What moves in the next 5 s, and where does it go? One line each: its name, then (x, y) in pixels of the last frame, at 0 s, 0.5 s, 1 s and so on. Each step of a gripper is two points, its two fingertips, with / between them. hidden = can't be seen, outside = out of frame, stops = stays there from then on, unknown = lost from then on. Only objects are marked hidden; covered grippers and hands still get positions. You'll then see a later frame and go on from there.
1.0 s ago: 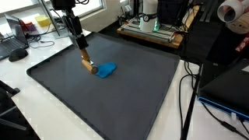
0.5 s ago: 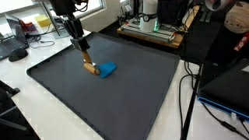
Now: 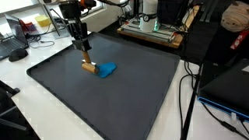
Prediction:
wooden dough roller: (88, 63) (90, 62) (99, 59) (100, 58) (101, 59) (102, 61) (103, 62) (100, 63) (97, 66) (98, 69) (98, 70)
gripper: (80, 45)/(85, 46) (85, 43)/(92, 44) (96, 39)/(104, 39) (96, 37)/(104, 38) (98, 43)/(106, 42) (98, 44)/(106, 43) (99, 45)/(107, 45) (96, 46)/(104, 45) (93, 51)/(100, 49) (94, 55)/(101, 53) (94, 56)/(101, 54)

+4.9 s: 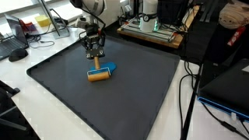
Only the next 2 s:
wooden dough roller: (98, 70) (99, 66) (102, 60) (108, 51) (110, 48)
gripper: (94, 56)/(101, 54) (94, 53)/(101, 51) (96, 44)/(104, 42) (100, 31)/(109, 29) (103, 28)/(110, 27)

